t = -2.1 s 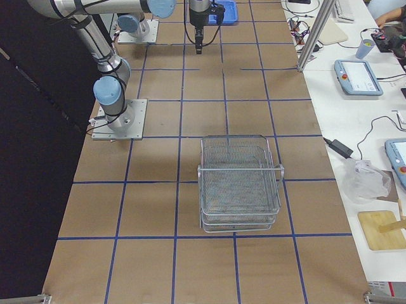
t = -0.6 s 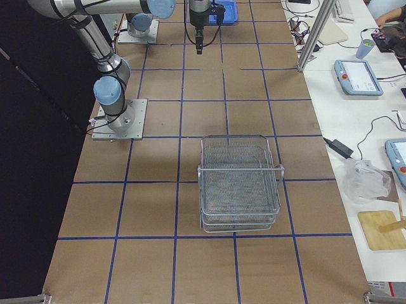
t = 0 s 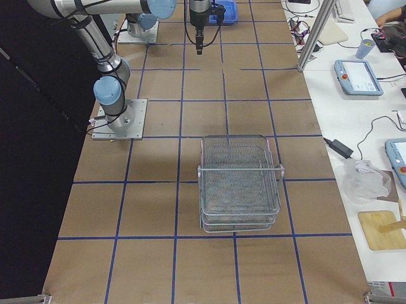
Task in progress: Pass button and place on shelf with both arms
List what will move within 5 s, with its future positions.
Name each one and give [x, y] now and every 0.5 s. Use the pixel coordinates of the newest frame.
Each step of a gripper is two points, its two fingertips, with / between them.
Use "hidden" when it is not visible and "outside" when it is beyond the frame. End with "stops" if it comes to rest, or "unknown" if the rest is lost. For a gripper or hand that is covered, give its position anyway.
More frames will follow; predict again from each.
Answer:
robot's left gripper: outside [224, 2]/[212, 3] [223, 11]/[212, 12] [221, 15]/[212, 16] [220, 15]/[215, 15] [224, 14]/[219, 15] [230, 22]/[224, 22] [229, 26]/[222, 25] [222, 26]/[215, 26] [215, 23]/[207, 22] [212, 21]/[204, 20]
robot's right gripper: [200, 41]/[200, 54] [200, 42]/[200, 55] [201, 42]/[200, 55] [200, 41]/[199, 55] [204, 43]/[197, 55] [213, 47]/[198, 56] [218, 48]/[200, 54] [223, 48]/[204, 52] [231, 44]/[212, 47] [228, 38]/[210, 39] [225, 32]/[206, 33]

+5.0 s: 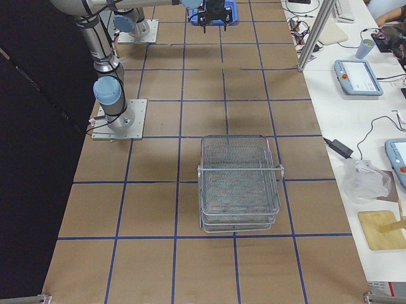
red and blue push button: hidden hidden hidden [209, 20] [207, 21] [205, 22] [205, 23] [206, 24] [210, 31] [219, 52] [216, 81]
robot's left gripper: [212, 21]/[204, 20] [212, 22]/[204, 21] [212, 22]/[205, 22] [212, 22]/[204, 22] [211, 23]/[203, 22] [209, 23]/[201, 22] [208, 23]/[200, 22] [214, 19]/[197, 18] [218, 12]/[202, 13] [219, 5]/[206, 10] [219, 2]/[208, 8]
robot's right gripper: [225, 32]/[206, 33] [221, 26]/[203, 27] [219, 24]/[200, 25] [214, 25]/[196, 26] [214, 25]/[196, 25] [212, 26]/[198, 26] [209, 26]/[201, 26] [209, 26]/[201, 26] [215, 36]/[207, 36] [224, 57]/[216, 59] [224, 83]/[216, 88]

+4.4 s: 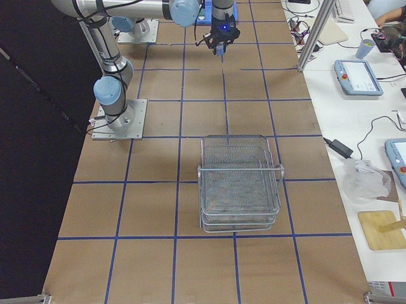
red and blue push button: [219, 48] [216, 77] [217, 103] [225, 126] [230, 144] [230, 149] stops
robot's left gripper: [219, 6]/[205, 10] [219, 3]/[208, 9] outside/[210, 3] outside outside outside outside stops
robot's right gripper: [223, 53]/[215, 55] [224, 80]/[217, 84] [222, 108]/[217, 114] [232, 132]/[229, 139] [237, 143]/[235, 152] [237, 140]/[234, 155] [237, 102]/[236, 119] [219, 59]/[218, 72] [204, 48]/[201, 60] [199, 44]/[196, 57] [199, 44]/[196, 57]

